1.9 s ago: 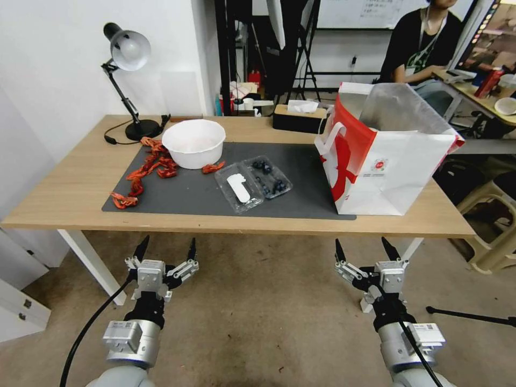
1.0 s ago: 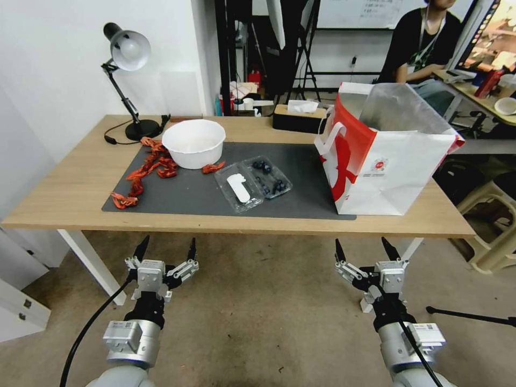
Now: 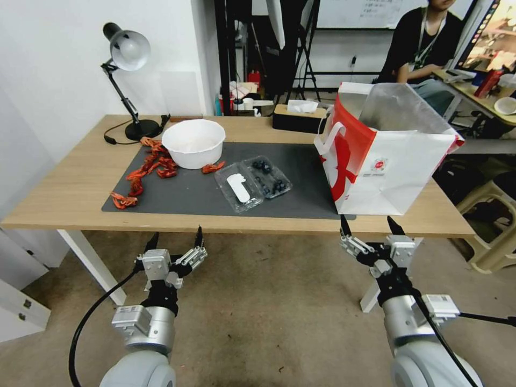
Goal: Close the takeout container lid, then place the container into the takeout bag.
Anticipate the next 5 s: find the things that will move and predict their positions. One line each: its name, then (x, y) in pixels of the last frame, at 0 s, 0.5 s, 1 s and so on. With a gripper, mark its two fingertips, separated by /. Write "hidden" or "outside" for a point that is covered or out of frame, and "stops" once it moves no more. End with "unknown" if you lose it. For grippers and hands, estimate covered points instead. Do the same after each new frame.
clear plastic blueberry container: (253, 184) (253, 184) (253, 184) (253, 184) (253, 184) (253, 184) (254, 183) (261, 175) stops
robot's left gripper: (160, 233)/(201, 228) (157, 234)/(198, 228) (151, 235)/(192, 228) (144, 236)/(186, 228) stops
robot's right gripper: (386, 216)/(342, 214) (357, 200)/(319, 201) (325, 185)/(291, 185) (315, 173)/(284, 174) (315, 179)/(284, 180) (316, 181)/(286, 182) (320, 184)/(289, 184) (320, 189)/(289, 189) (320, 186)/(289, 187) (314, 169)/(281, 168) (338, 174)/(298, 181)

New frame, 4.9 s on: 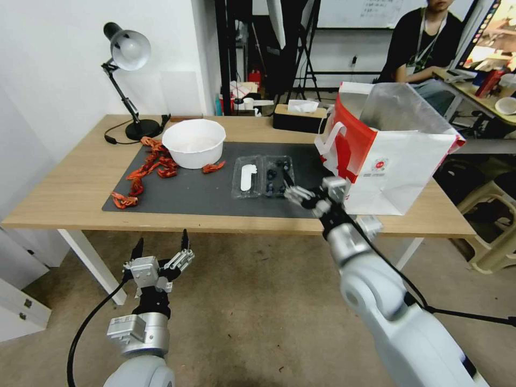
robot's left gripper: (144, 239)/(186, 231) (145, 239)/(186, 231) (145, 239)/(186, 231) (147, 239)/(188, 232) (170, 224)/(205, 217) (202, 217)/(225, 200) (236, 208)/(247, 181) (248, 202)/(256, 173) (255, 203)/(263, 174) (254, 200)/(262, 172) (252, 193)/(265, 168)
robot's right gripper: (325, 168)/(288, 174) (366, 195)/(318, 203) (363, 234)/(317, 239) (362, 237)/(317, 240) (363, 238)/(318, 240) (360, 235)/(315, 237) (359, 236)/(315, 239) stops

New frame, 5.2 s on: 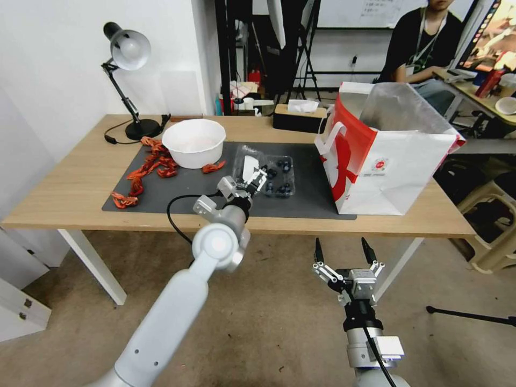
clear plastic blueberry container: (265, 173) (269, 171) (276, 171) stops
robot's left gripper: (252, 188)/(268, 167) (252, 173)/(276, 160) (264, 165)/(286, 150) (277, 173)/(291, 150) (279, 180)/(287, 169) (284, 184)/(284, 184) stops
robot's right gripper: (361, 239)/(317, 240) (362, 239)/(318, 240) (362, 240)/(318, 241) (362, 239)/(318, 240) (361, 237)/(318, 238) (365, 227)/(322, 226) (362, 215)/(323, 210) (344, 201)/(314, 191) (324, 191)/(300, 176) (311, 182)/(289, 167) (299, 177)/(282, 164)

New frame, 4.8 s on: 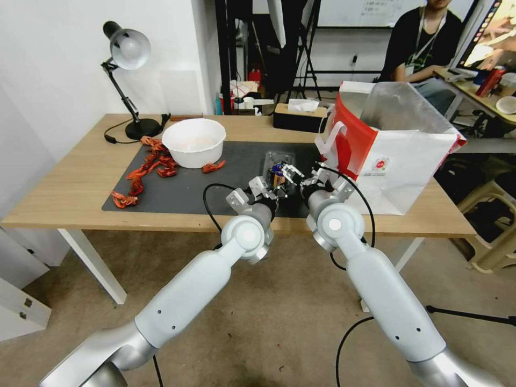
clear plastic blueberry container: (279, 173) (280, 172) (280, 173) (279, 174) (278, 174) (277, 175) (282, 176) (286, 176) (294, 153) (308, 115) (318, 85)
robot's left gripper: (286, 185)/(286, 185) (287, 187)/(287, 187) (288, 186)/(288, 186) (281, 176)/(281, 176) (239, 163)/(255, 159) (185, 172)/(220, 174) (155, 191)/(193, 192) (143, 221)/(182, 221) (144, 225)/(183, 224) stops
robot's right gripper: (303, 177)/(283, 162) (298, 180)/(283, 169) (292, 178)/(288, 175) (290, 177)/(290, 177) (289, 177)/(289, 177) (289, 178)/(289, 178) (296, 180)/(296, 180) (297, 179)/(297, 179) (296, 171)/(295, 171) (297, 140)/(297, 140) (375, 65)/(375, 65)

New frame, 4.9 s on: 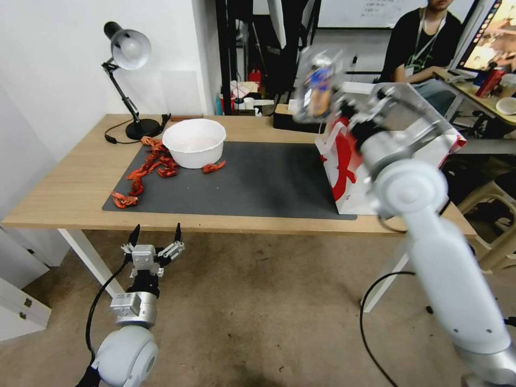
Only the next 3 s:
robot's right gripper: (350, 78)/(350, 77) (431, 71)/(431, 71) (426, 99)/(415, 89) (394, 78)/(371, 66) (354, 160)/(314, 173) (371, 216)/(329, 220) (371, 226)/(330, 228)

